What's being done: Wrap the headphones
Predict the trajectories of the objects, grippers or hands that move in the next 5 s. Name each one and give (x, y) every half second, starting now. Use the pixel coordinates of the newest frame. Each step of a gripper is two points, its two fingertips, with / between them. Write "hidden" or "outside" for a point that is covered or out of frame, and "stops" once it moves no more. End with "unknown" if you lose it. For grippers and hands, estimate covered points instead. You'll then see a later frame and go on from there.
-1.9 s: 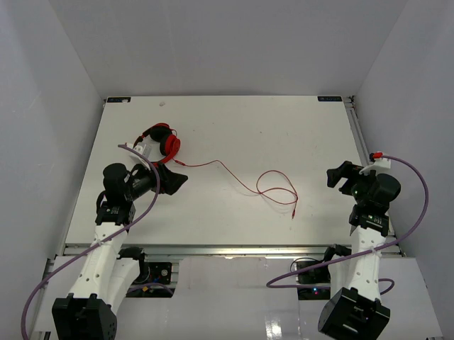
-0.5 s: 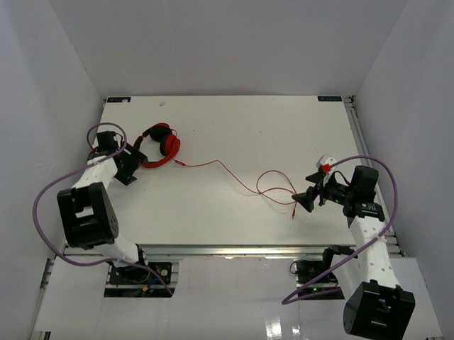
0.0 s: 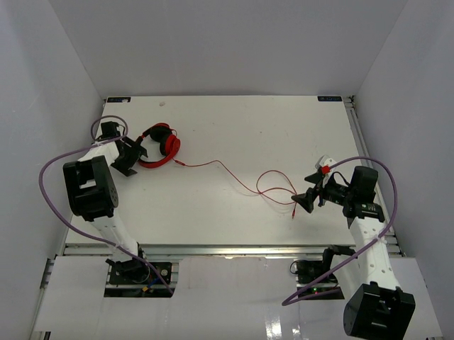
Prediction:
red and black headphones: (159, 145) (158, 146) (192, 137) (215, 129) (219, 134) (226, 175) (240, 198) (239, 188) (240, 174) (247, 158) (259, 141)
red headphone cable: (252, 184) (252, 184) (261, 184) (267, 187) (266, 188) (263, 185) (261, 176) (259, 175) (255, 177) (255, 169) (259, 160)
robot's left gripper: (136, 172)/(146, 157) (140, 162)/(141, 162) (172, 148)/(172, 148) (192, 138)/(192, 138) (195, 140)/(195, 140) (213, 170)/(213, 170) (228, 189)/(228, 189) (213, 169)/(213, 169) (211, 159)/(211, 159) (219, 148)/(220, 148) (229, 136)/(229, 136)
robot's right gripper: (292, 196)/(304, 179) (291, 196)/(303, 179) (275, 205)/(277, 181) (259, 182)/(266, 159) (252, 185)/(260, 165) (256, 162)/(257, 159) (270, 144)/(271, 144) (270, 156)/(270, 155) (259, 166)/(259, 166) (256, 159)/(256, 159) (257, 158)/(257, 157)

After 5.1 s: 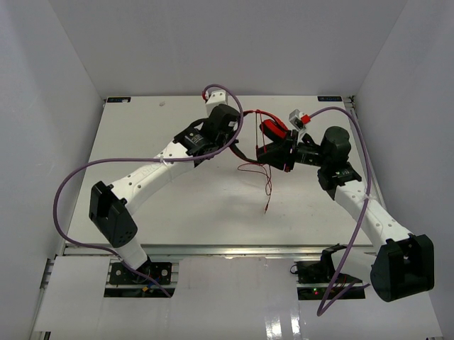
red and black headphones: (261, 137) (265, 116) (251, 96) (233, 79) (232, 111) (241, 145) (241, 172) (235, 190) (233, 194) stops
red headphone cable: (260, 158) (260, 145) (255, 140) (241, 123) (242, 132) (250, 144) (253, 166) (251, 180) (252, 183) (257, 182) (258, 181)
robot's left gripper: (228, 134)/(229, 134) (232, 121)/(233, 121) (220, 110)/(221, 110) (204, 93)/(204, 93) (202, 122)/(203, 121) (210, 140)/(211, 140) (221, 156)/(221, 157) (218, 172)/(218, 173) (216, 176)/(216, 176) stops
robot's right gripper: (257, 158)/(257, 157) (258, 163)/(259, 162) (257, 170)/(258, 169) (258, 170)/(258, 169) (270, 150)/(270, 150) (275, 133)/(275, 133) (268, 157)/(268, 156) (272, 171)/(272, 170) (277, 174)/(278, 171) (282, 177)/(289, 166) (280, 186)/(287, 174)

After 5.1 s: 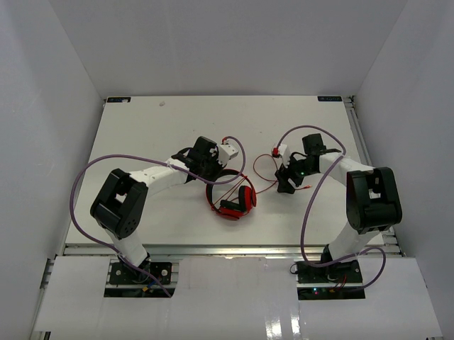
red and black headphones: (232, 195) (232, 195) (232, 195) (233, 198) (235, 197) (236, 189) (234, 160) (227, 130) (217, 110) (220, 106) (236, 160)
red headphone cable: (258, 181) (258, 181) (256, 180) (245, 161) (247, 153) (249, 151) (247, 145) (241, 137) (232, 134) (231, 133) (233, 160)
robot's left gripper: (216, 178)/(216, 178) (216, 178)/(216, 179) (216, 179)/(217, 179) (218, 181)/(218, 181) (219, 181)/(219, 182) (216, 180)/(217, 180) (209, 158)/(210, 158) (199, 140)/(199, 140) (190, 122)/(190, 122) (195, 110)/(196, 110) (217, 160)/(218, 160)
robot's right gripper: (278, 190)/(284, 178) (279, 184)/(282, 178) (279, 180)/(279, 180) (275, 120)/(275, 120) (274, 97)/(274, 97) (281, 98)/(281, 98) (278, 119)/(278, 118) (276, 153)/(276, 153) (273, 187)/(273, 187) (268, 190)/(268, 189) (269, 162)/(269, 162)

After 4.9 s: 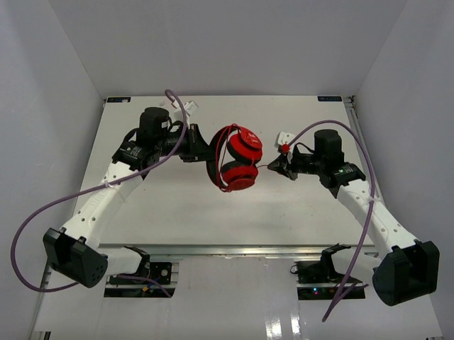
red and black headphones: (236, 157) (237, 177) (241, 190) (242, 189) (239, 182) (240, 177) (243, 170) (245, 166) stops
red headphone cable: (233, 159) (238, 170) (242, 183) (245, 184) (242, 179) (242, 174) (243, 168) (246, 164) (246, 164) (245, 160) (246, 160)
robot's left gripper: (217, 155)/(218, 155) (219, 165)/(219, 165) (224, 175)/(225, 175) (225, 171)/(225, 172) (217, 166)/(218, 166) (215, 163)/(216, 164) (216, 161)/(217, 161) (220, 165)/(220, 165) (222, 165)/(222, 165) (221, 164)/(222, 164) (215, 169)/(228, 168)
robot's right gripper: (268, 166)/(268, 166) (272, 149)/(272, 149) (271, 164)/(271, 164) (266, 171)/(266, 171) (255, 168)/(255, 168) (251, 160)/(251, 160) (250, 155)/(250, 155) (248, 158)/(248, 158) (249, 168)/(253, 167) (252, 175)/(259, 171) (259, 166)/(266, 160)

